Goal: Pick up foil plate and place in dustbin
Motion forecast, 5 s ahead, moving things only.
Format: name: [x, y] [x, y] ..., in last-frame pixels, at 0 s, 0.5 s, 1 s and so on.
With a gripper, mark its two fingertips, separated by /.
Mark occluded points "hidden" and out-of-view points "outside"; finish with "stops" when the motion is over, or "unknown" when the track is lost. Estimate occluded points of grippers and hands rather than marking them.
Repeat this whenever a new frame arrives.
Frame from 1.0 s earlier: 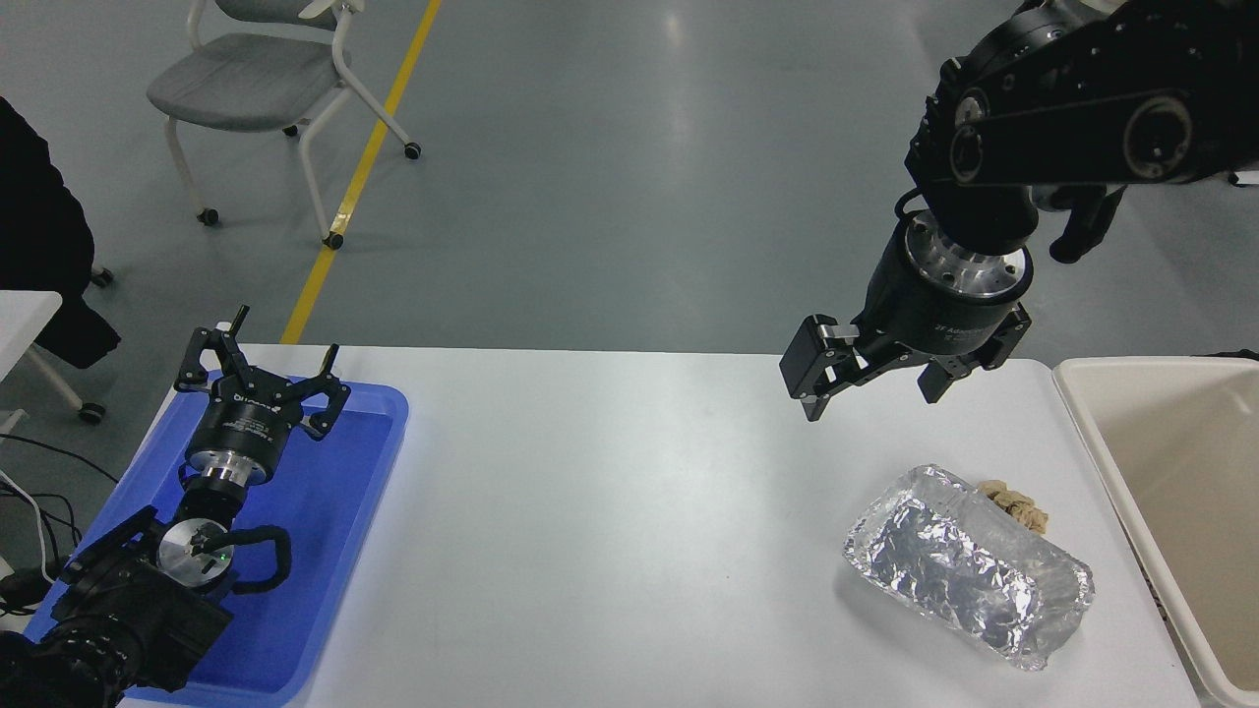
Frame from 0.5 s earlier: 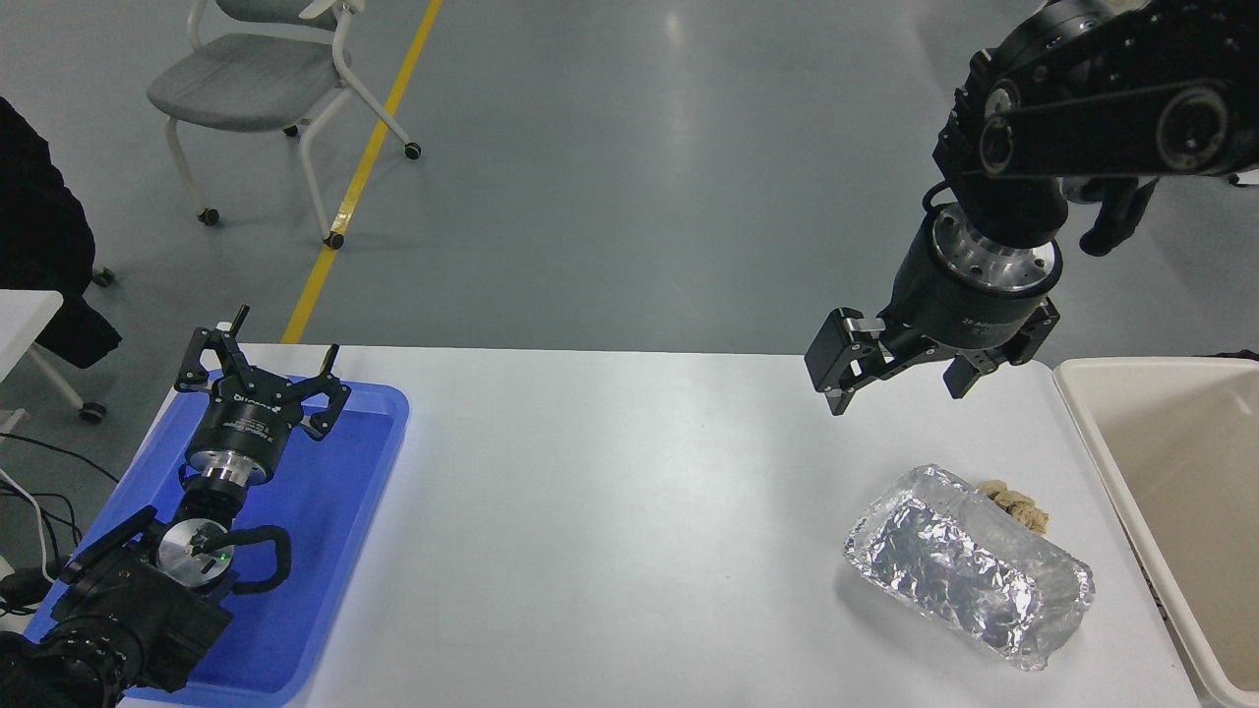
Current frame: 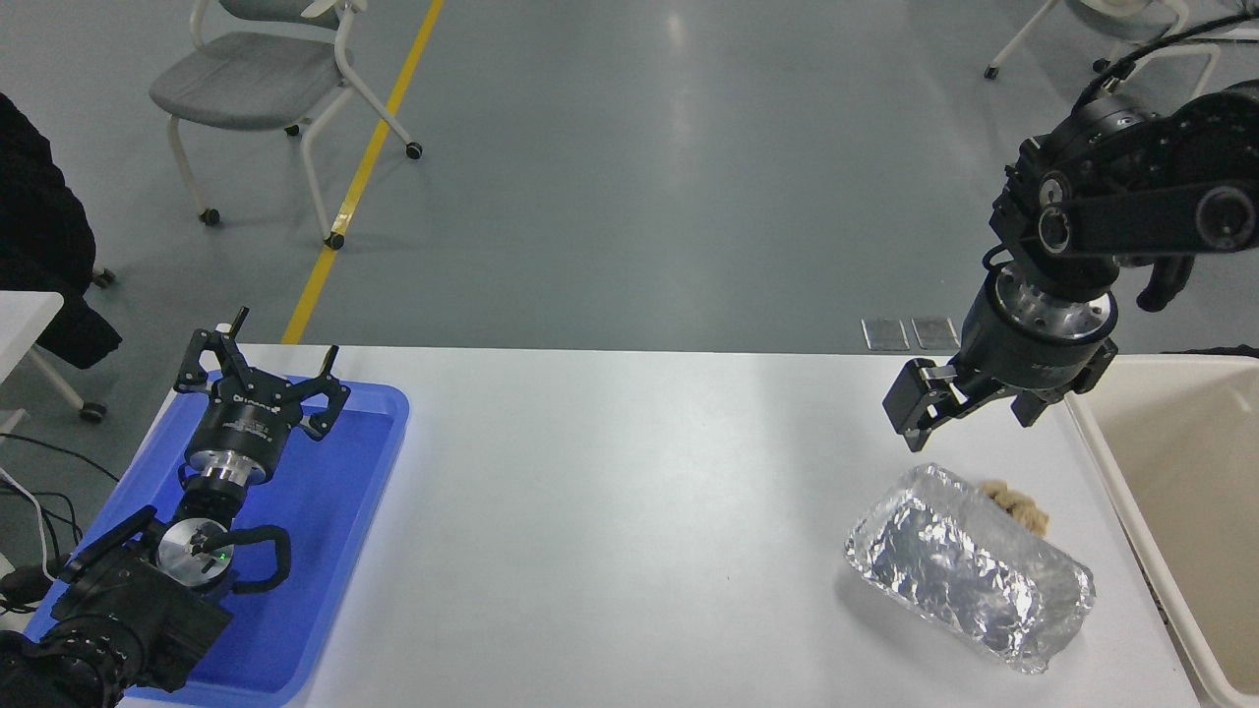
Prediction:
silver foil tray: [968, 566] [968, 566] [968, 566] [970, 569] [979, 585] [994, 581] [1047, 482] [1057, 391] [1111, 352] [1228, 360] [1228, 408]
robot's right gripper: [922, 439]/[1023, 418] [1034, 509]/[1131, 509] [1062, 592]/[1158, 607] [1053, 616]/[1095, 626] [1060, 629]/[1060, 629] [1081, 600]/[1081, 600] [1144, 481]/[1144, 481] [1162, 371]/[1162, 371] [1249, 343]/[1249, 343] outside outside

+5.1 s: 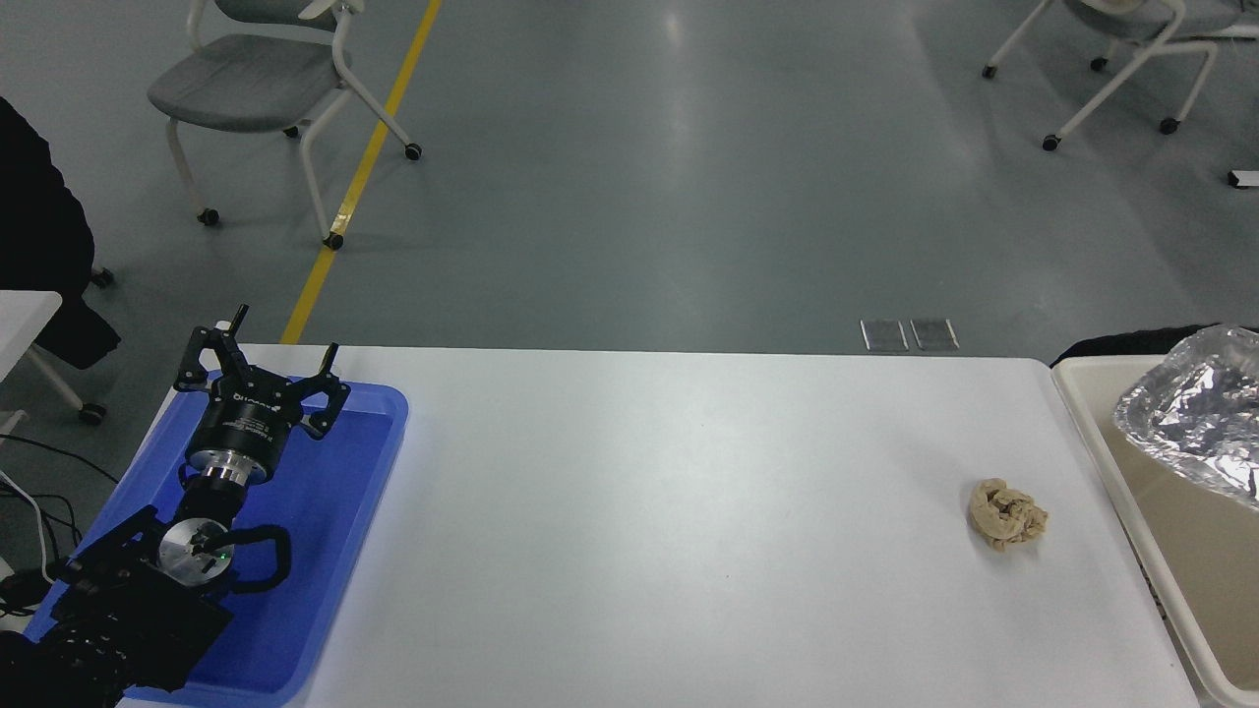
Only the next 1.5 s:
silver foil tray: [1224, 417] [1196, 458] hidden hidden
robot's right gripper: outside outside [1245, 390]/outside [1055, 323]/[1144, 348]

